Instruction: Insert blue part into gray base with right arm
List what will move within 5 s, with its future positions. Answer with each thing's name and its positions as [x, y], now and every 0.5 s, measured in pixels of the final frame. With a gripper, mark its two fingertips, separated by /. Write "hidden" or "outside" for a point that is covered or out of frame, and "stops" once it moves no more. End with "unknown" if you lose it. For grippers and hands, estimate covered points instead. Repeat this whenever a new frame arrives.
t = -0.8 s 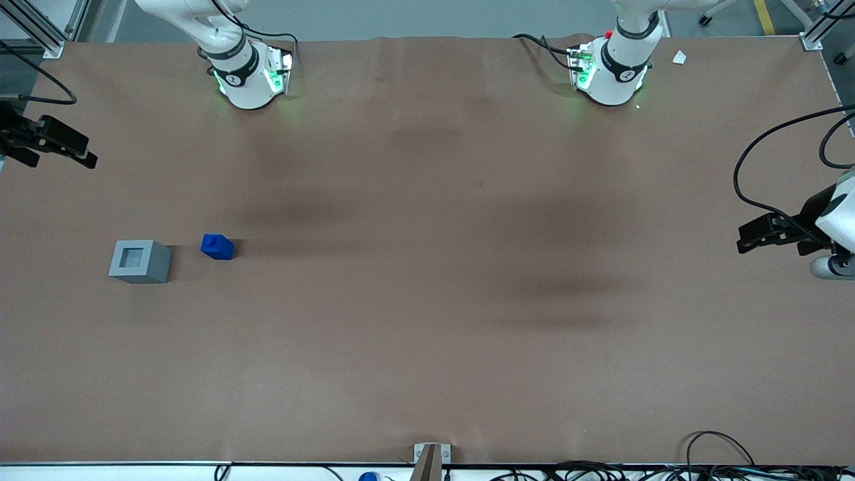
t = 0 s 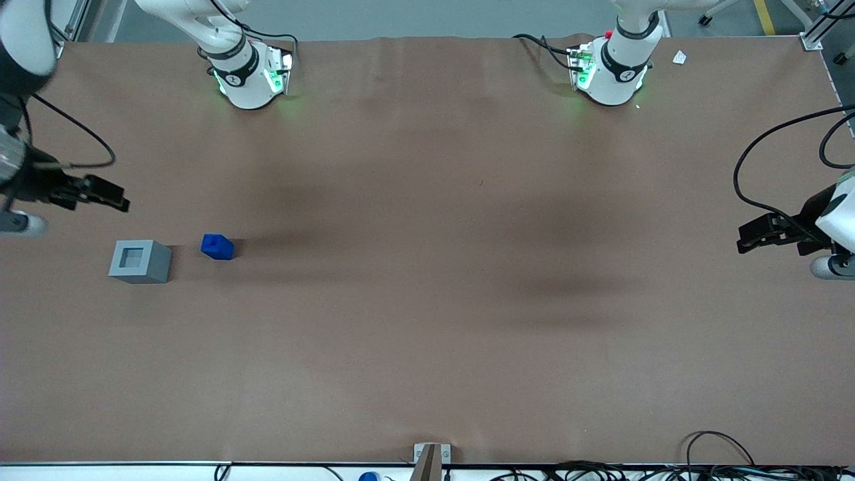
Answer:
blue block part: [218, 247] [218, 247] [218, 247] [218, 247] [217, 248] [216, 248] [212, 249] [198, 251] [146, 249] [117, 251] [116, 256]
gripper: [77, 204]/[125, 205] [124, 225]/[166, 227] [149, 230]/[187, 232] [173, 236]/[207, 238] [186, 242]/[217, 244] [196, 243]/[224, 245] [203, 244]/[221, 245] [187, 247]/[205, 248] [124, 247]/[143, 247] [101, 245]/[120, 245] [105, 254]/[124, 254]

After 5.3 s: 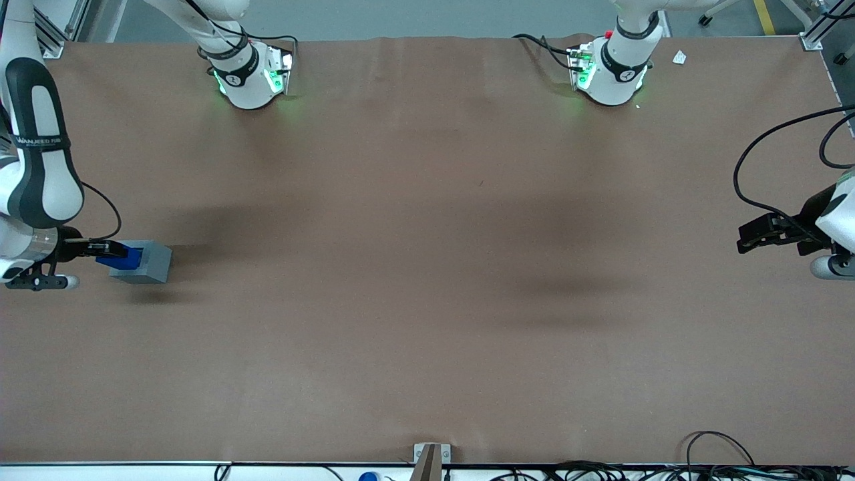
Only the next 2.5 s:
gripper: [107, 253]/[126, 253] [111, 248]/[130, 248] [110, 250]/[128, 250] [111, 254]/[130, 254] [94, 254]/[129, 253] [46, 222]/[87, 223]

